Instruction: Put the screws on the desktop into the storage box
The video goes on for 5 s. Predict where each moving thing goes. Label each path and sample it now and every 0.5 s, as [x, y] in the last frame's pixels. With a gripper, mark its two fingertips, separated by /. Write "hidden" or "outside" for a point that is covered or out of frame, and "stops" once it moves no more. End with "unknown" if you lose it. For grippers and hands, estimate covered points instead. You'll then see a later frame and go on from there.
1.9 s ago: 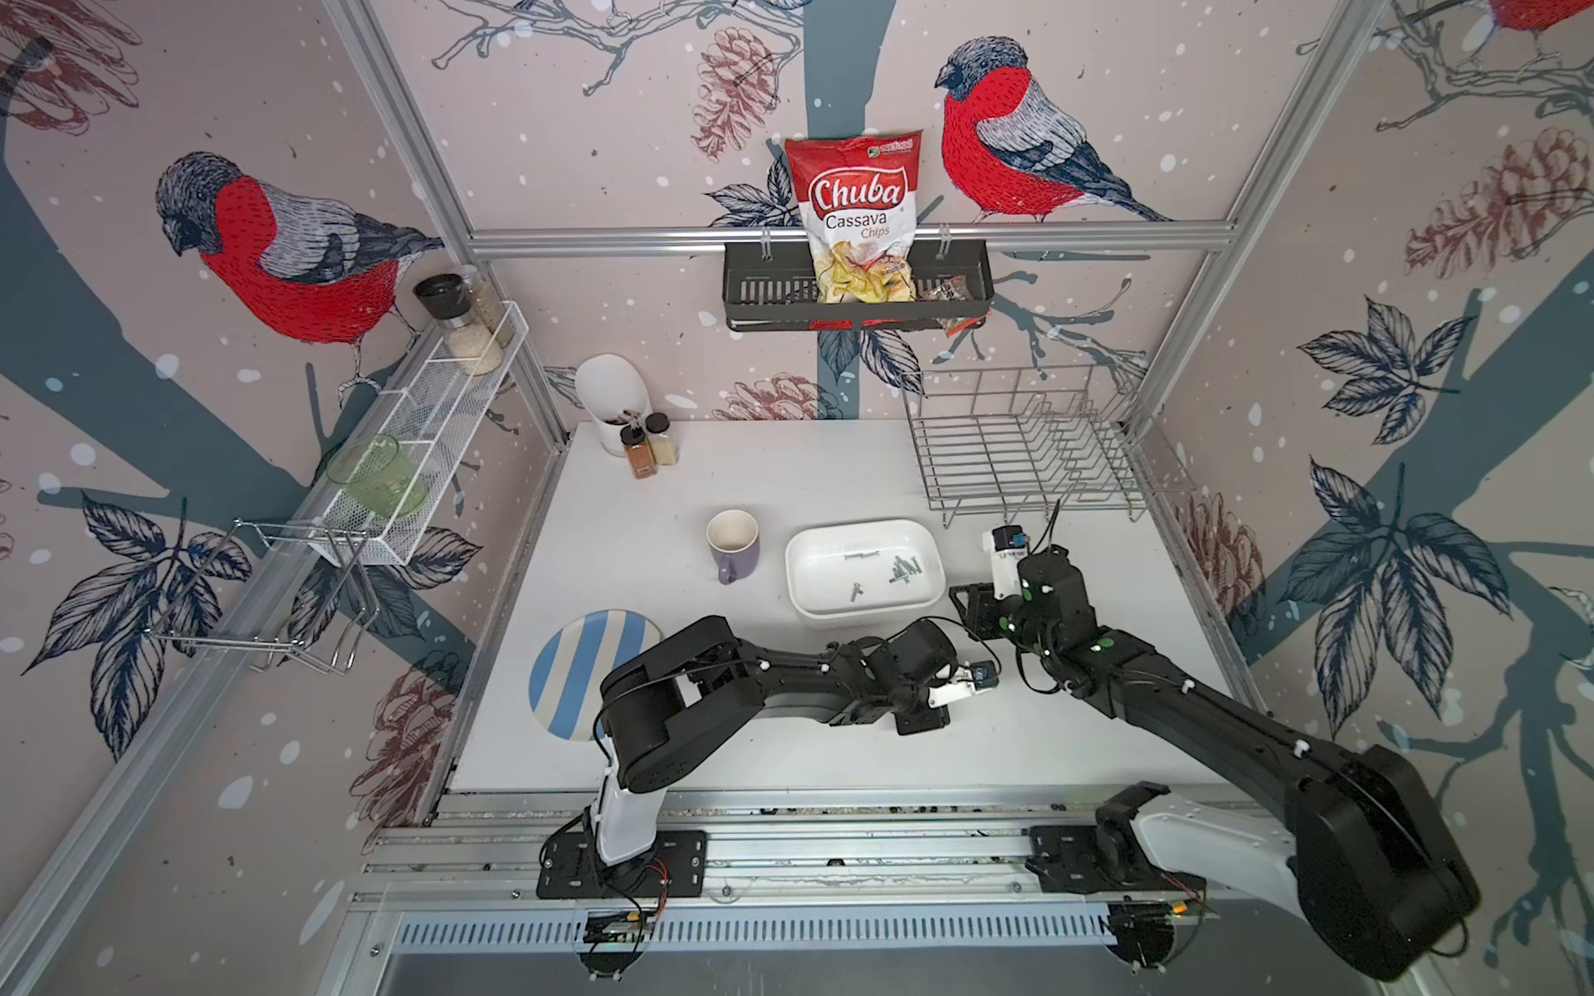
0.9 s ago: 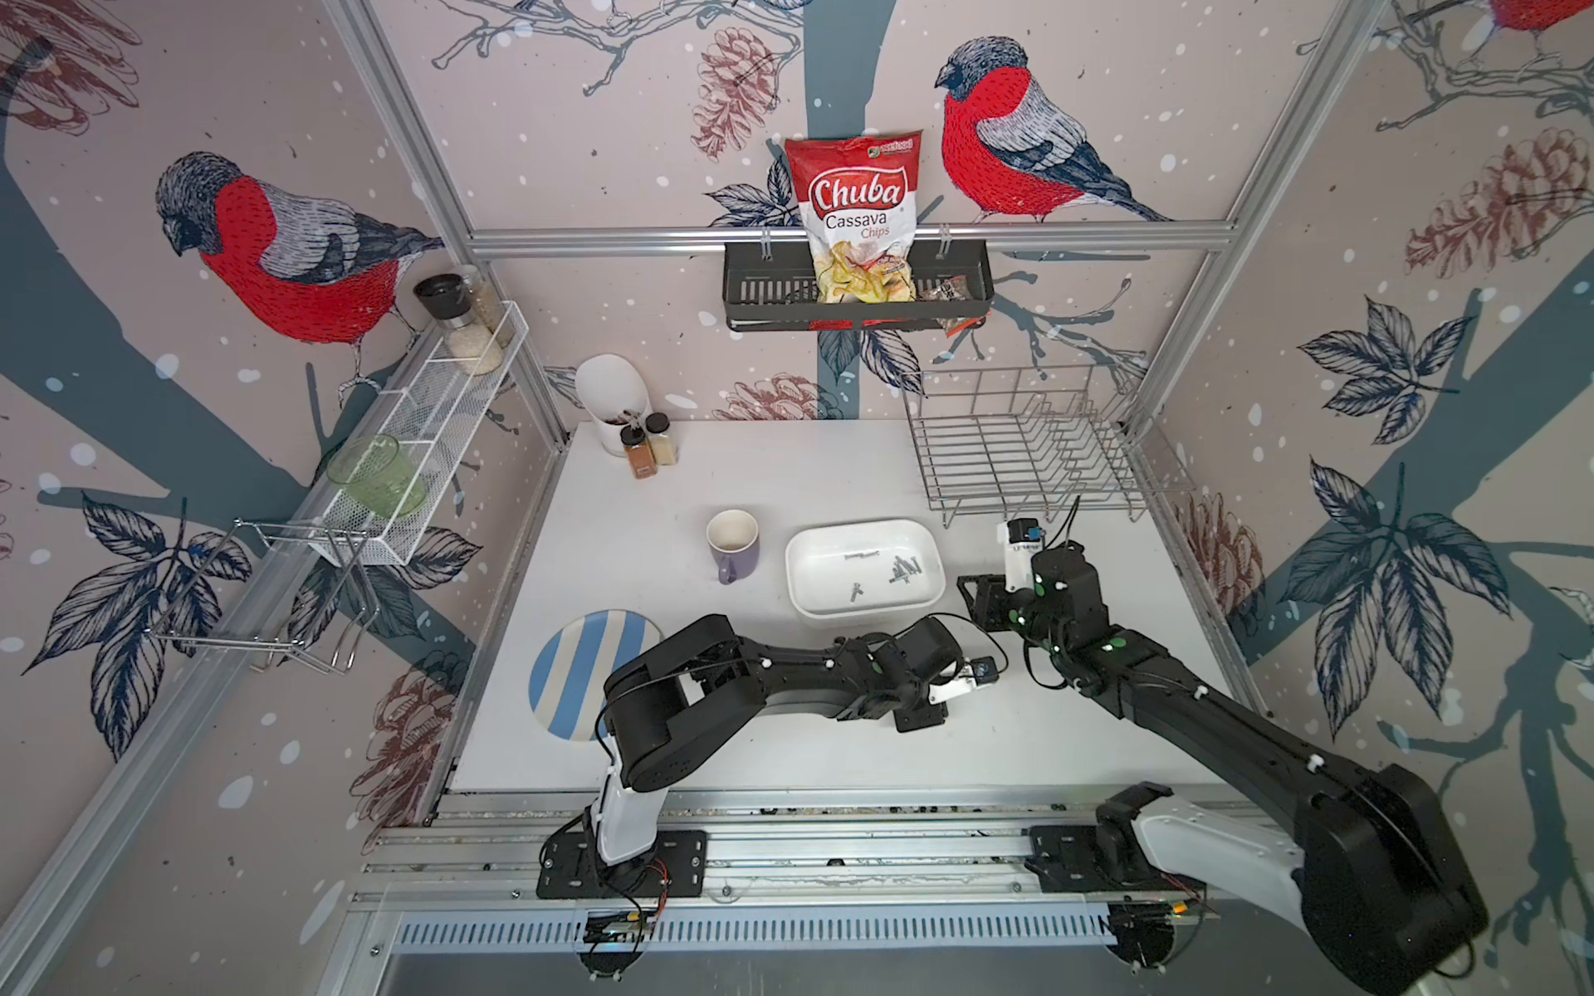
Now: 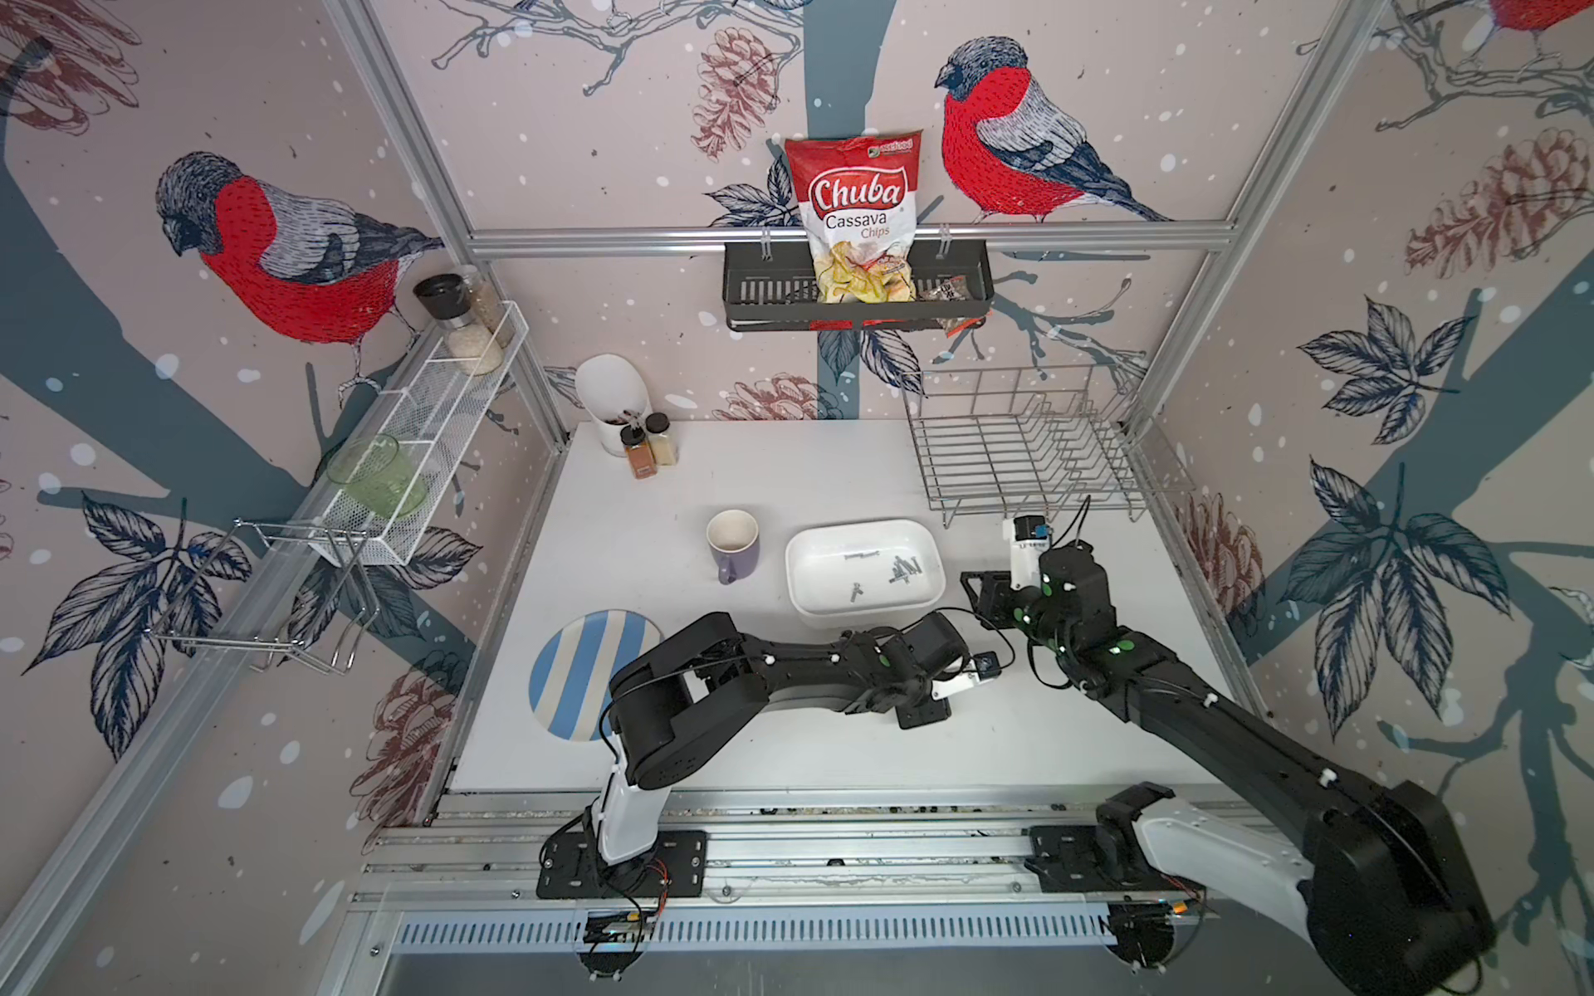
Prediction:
left gripper: [912, 692]/[917, 700] [902, 692]/[907, 700] [892, 620]/[897, 625] [858, 595]/[865, 600] [844, 587]/[852, 592] [840, 585]/[853, 594] [834, 581]/[853, 595] [809, 567]/[843, 579] [800, 580]/[844, 591] stops
right gripper: [961, 575]/[1009, 573] [964, 580]/[1011, 575] [949, 595]/[994, 585] [940, 615]/[985, 601] [935, 622]/[980, 608] [930, 627]/[974, 611] [925, 617]/[970, 601] [922, 610]/[960, 586] [936, 649]/[950, 614] [938, 669]/[942, 634] [935, 674]/[937, 644]

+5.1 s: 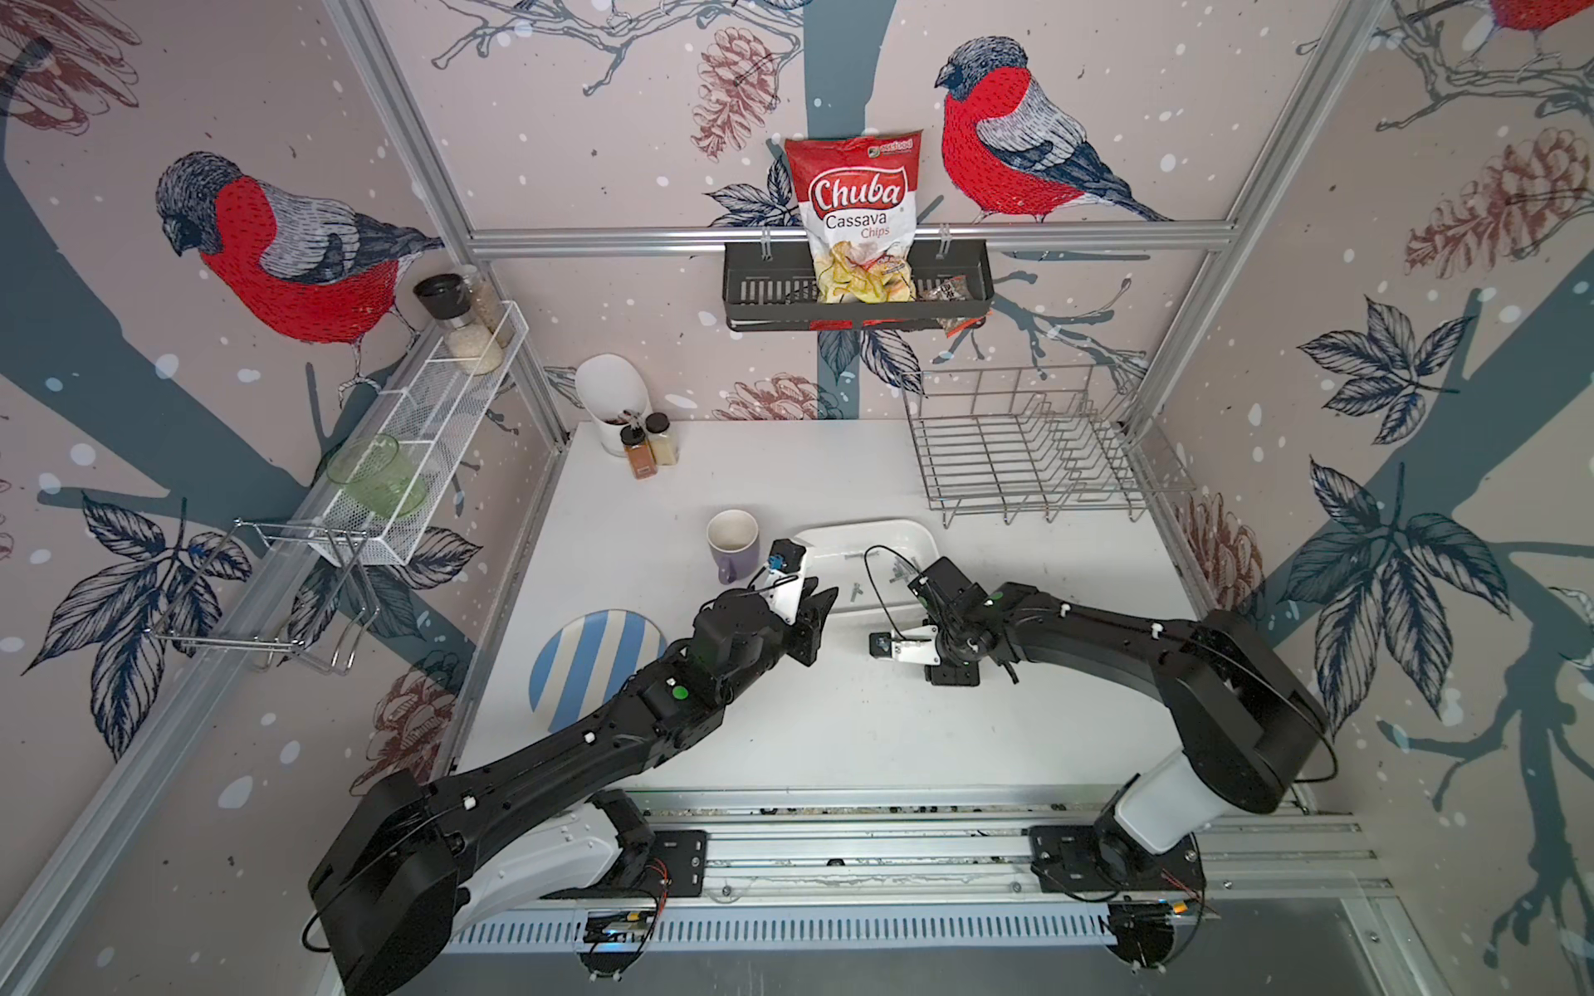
left gripper: [790, 580]/[837, 590] [790, 580]/[837, 590] [790, 580]/[837, 590] [790, 580]/[837, 588] [788, 580]/[836, 588] [785, 580]/[833, 588] [785, 580]/[832, 588] [785, 580]/[832, 588] [785, 580]/[832, 588] [775, 580]/[826, 590] [708, 580]/[767, 594]
right gripper: [934, 675]/[936, 645] [934, 675]/[936, 650] [932, 670]/[934, 660] [932, 668]/[934, 660] [925, 636]/[928, 629] [901, 587]/[906, 582] [895, 580]/[900, 575] [892, 582]/[901, 575] [890, 587]/[906, 573] [891, 574]/[923, 555] [975, 566]/[1028, 560]

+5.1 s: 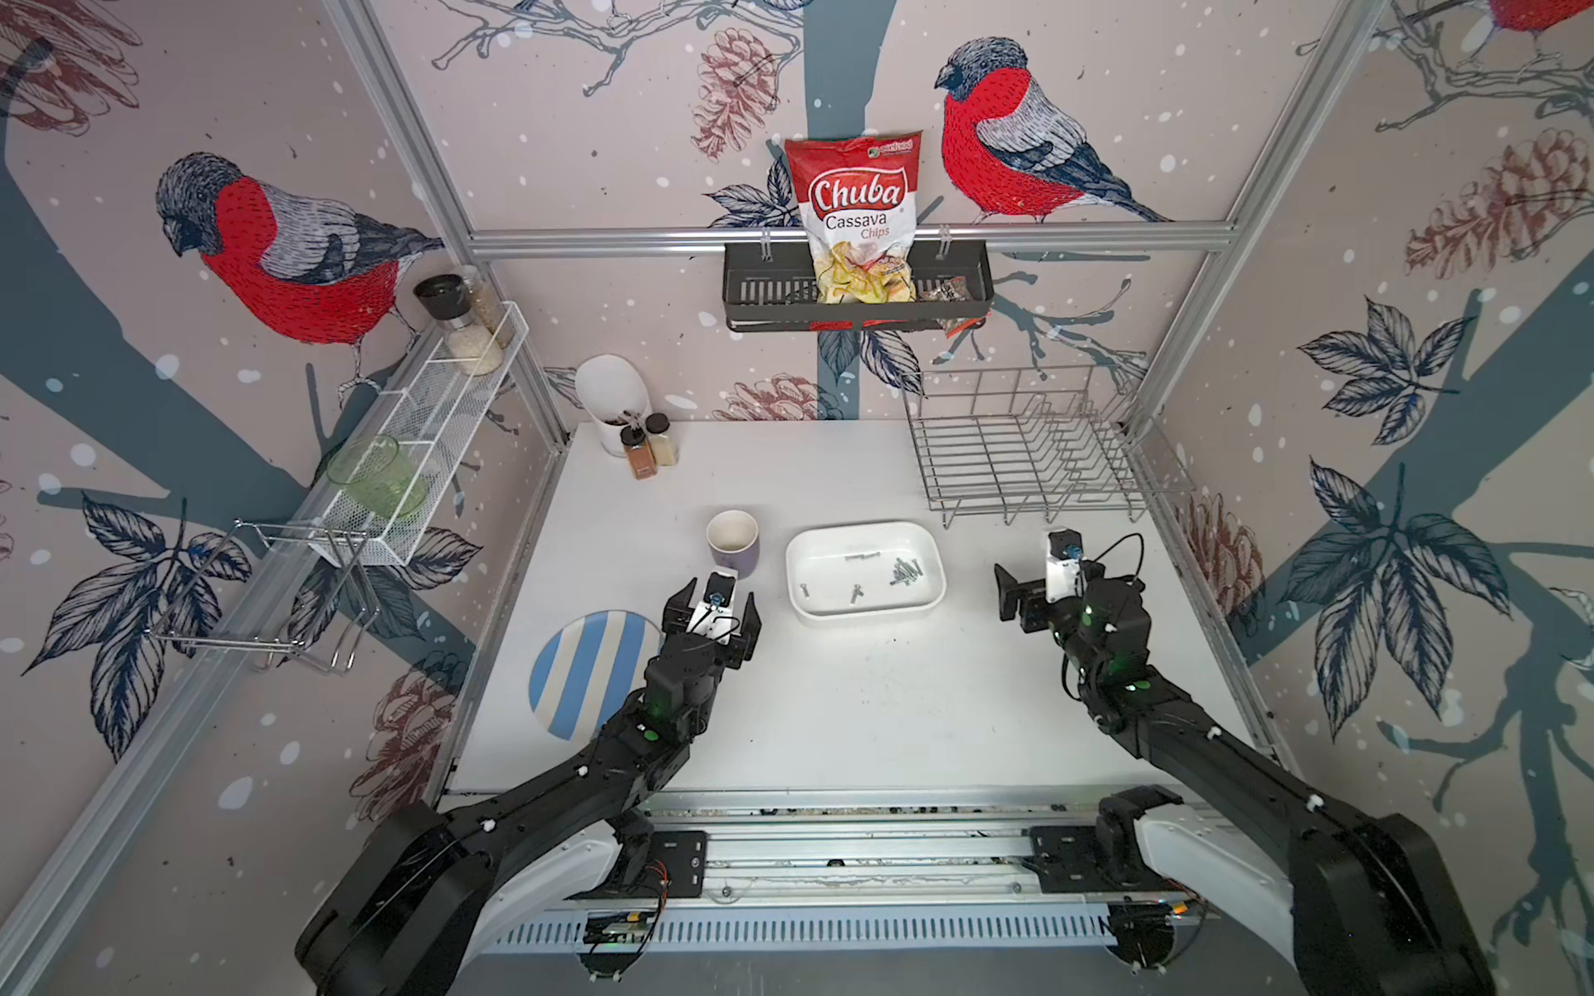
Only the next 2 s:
left gripper: [692, 580]/[752, 595] [634, 575]/[691, 577] [626, 560]/[684, 557] stops
right gripper: [996, 565]/[1053, 563] [1030, 575]/[1088, 578] [1045, 555]/[1102, 566] [1059, 545]/[1116, 558] [1060, 545]/[1117, 558]

